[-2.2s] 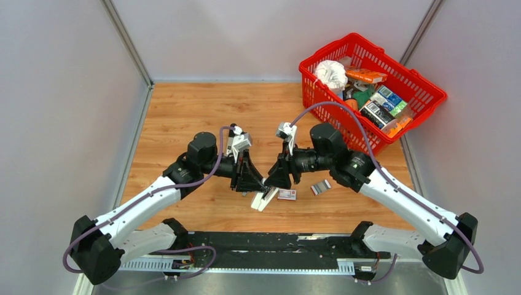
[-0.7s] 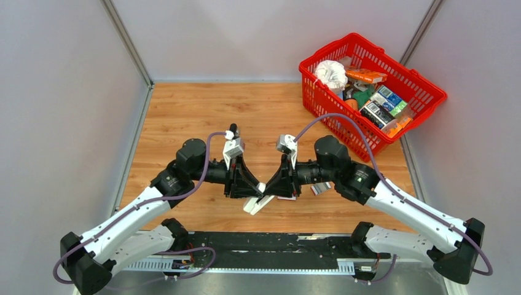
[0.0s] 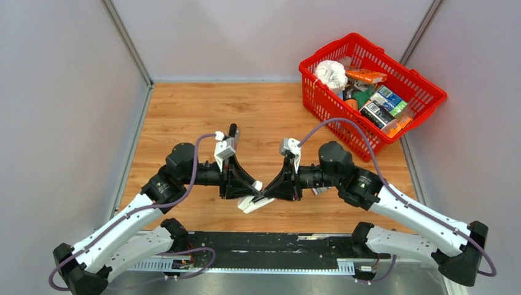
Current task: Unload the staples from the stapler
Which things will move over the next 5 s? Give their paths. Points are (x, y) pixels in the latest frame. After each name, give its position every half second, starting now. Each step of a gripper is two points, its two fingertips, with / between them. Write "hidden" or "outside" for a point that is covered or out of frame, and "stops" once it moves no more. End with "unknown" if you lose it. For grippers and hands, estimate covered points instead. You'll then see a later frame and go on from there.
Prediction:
white stapler: (255, 200) (254, 196) (253, 192) (253, 188) (252, 181) (250, 176) (244, 175) (238, 176) (236, 175) (234, 174) (234, 171)
robot's left gripper: (258, 184)/(259, 190) (257, 178)/(258, 185) (256, 175)/(258, 182) (254, 171)/(257, 177) (252, 163)/(256, 168) (251, 158)/(256, 162) (246, 153)/(251, 155) (243, 152)/(249, 153) (243, 150)/(249, 152) (244, 148)/(251, 149) (242, 144)/(248, 145)
robot's right gripper: (264, 194)/(264, 192) (269, 206)/(269, 203) (269, 198)/(273, 185) (272, 177)/(272, 176) (260, 168)/(260, 168) (252, 172)/(252, 172) (246, 177)/(246, 177) (240, 182)/(240, 182) stops

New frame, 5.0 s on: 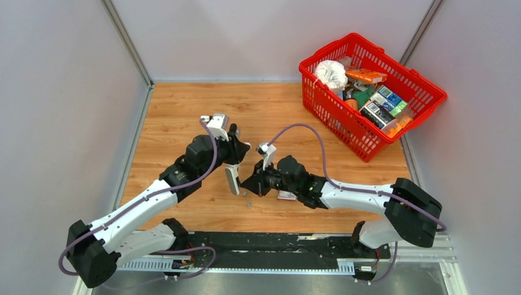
white stapler: (234, 171) (237, 162) (234, 163) (237, 164) (241, 166) (243, 166) (246, 167) (246, 163) (255, 166) (256, 155) (238, 138)
robot's left gripper: (242, 144)/(248, 145) (238, 146)/(244, 147) (234, 144)/(240, 146) (242, 145)/(247, 147) (247, 149)/(251, 154) (250, 155)/(253, 160) (253, 155)/(255, 162) (253, 149)/(255, 156) (257, 155)/(260, 161) (260, 144)/(264, 148) (235, 119)/(242, 120)
robot's right gripper: (241, 184)/(241, 184) (250, 180)/(250, 180) (255, 179)/(255, 179) (249, 183)/(250, 183) (244, 182)/(244, 182) (241, 170)/(241, 170) (243, 163)/(243, 163) (242, 155)/(242, 155) (255, 159)/(255, 159) (273, 150)/(274, 150) (280, 159)/(283, 159)

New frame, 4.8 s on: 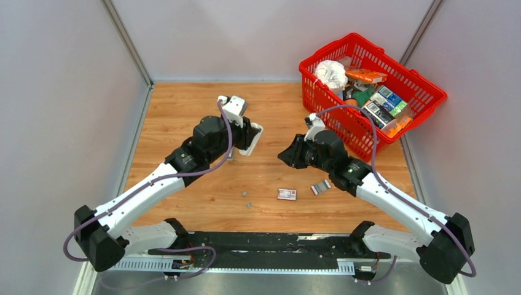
white stapler: (249, 139) (214, 134) (215, 142) (217, 147) (217, 148) (219, 149) (220, 150) (220, 150) (220, 150) hidden hidden
robot's left gripper: (250, 126)/(256, 128) (211, 121)/(217, 121) (211, 131)/(217, 131) (215, 141)/(221, 140) (216, 141)/(221, 140) (215, 139)/(221, 138) (209, 134)/(225, 133) (219, 137)/(235, 137) (231, 148)/(246, 151) (236, 156)/(250, 160) (239, 159)/(253, 164)
robot's right gripper: (279, 155)/(281, 155) (279, 161)/(282, 161) (277, 165)/(280, 165) (278, 168)/(280, 168) (276, 169)/(279, 168) (274, 169)/(282, 168) (274, 169)/(287, 168) (281, 171)/(296, 170) (299, 174)/(318, 172) (315, 172)/(324, 173) (322, 172)/(322, 172)

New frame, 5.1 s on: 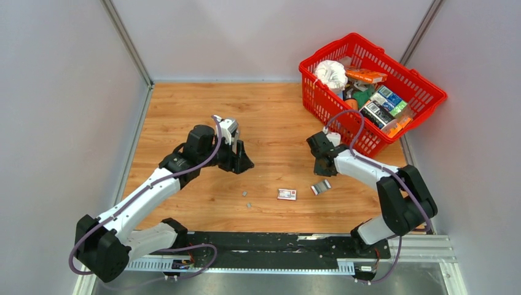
small tray of staples: (321, 187) (321, 187) (321, 191) (320, 196) (320, 196) (319, 196) (318, 196) (313, 194) (306, 191) stops
robot's left gripper: (240, 160)/(253, 165) (241, 160)/(254, 165) (241, 159)/(254, 165) (242, 159)/(254, 165) (242, 159)/(254, 166) (242, 159)/(254, 166) (242, 159)/(254, 166) (241, 159)/(254, 166) (241, 159)/(253, 166) (237, 159)/(250, 165) (223, 156)/(238, 163)
robot's right gripper: (323, 173)/(323, 173) (324, 175)/(324, 175) (325, 180)/(325, 180) (324, 190)/(324, 190) (333, 188)/(333, 188) (336, 199)/(336, 199) (331, 203)/(331, 203) (323, 197)/(324, 197) (314, 193)/(314, 193) (317, 189)/(321, 191) (287, 183)/(299, 182)

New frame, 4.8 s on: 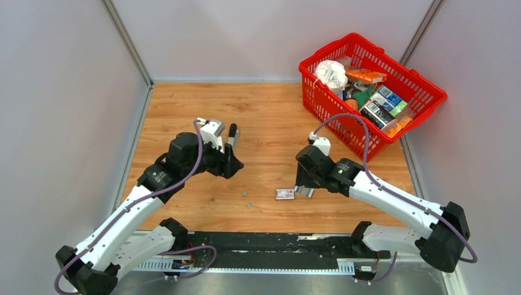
robot's left gripper: (228, 158)/(243, 164) (202, 154)/(221, 162) (192, 158)/(211, 164) stops
robot's right gripper: (298, 179)/(310, 180) (258, 193)/(271, 188) (242, 202)/(254, 196) (241, 207)/(252, 201) (244, 207)/(252, 203) (247, 206)/(252, 203) (247, 204)/(250, 203) (251, 203)/(253, 202) (277, 190)/(279, 189) (302, 188)/(304, 188) (305, 186)/(308, 187)

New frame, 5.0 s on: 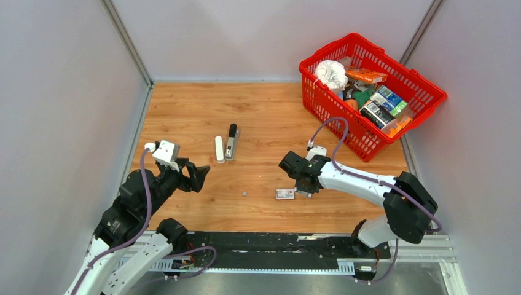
robot's right gripper: (306, 186)/(308, 187) (306, 185)/(308, 186) (303, 186)/(307, 187) (303, 186)/(308, 188) (288, 175)/(296, 176) (265, 184)/(273, 185) (247, 185)/(256, 187) (240, 190)/(249, 192) stops

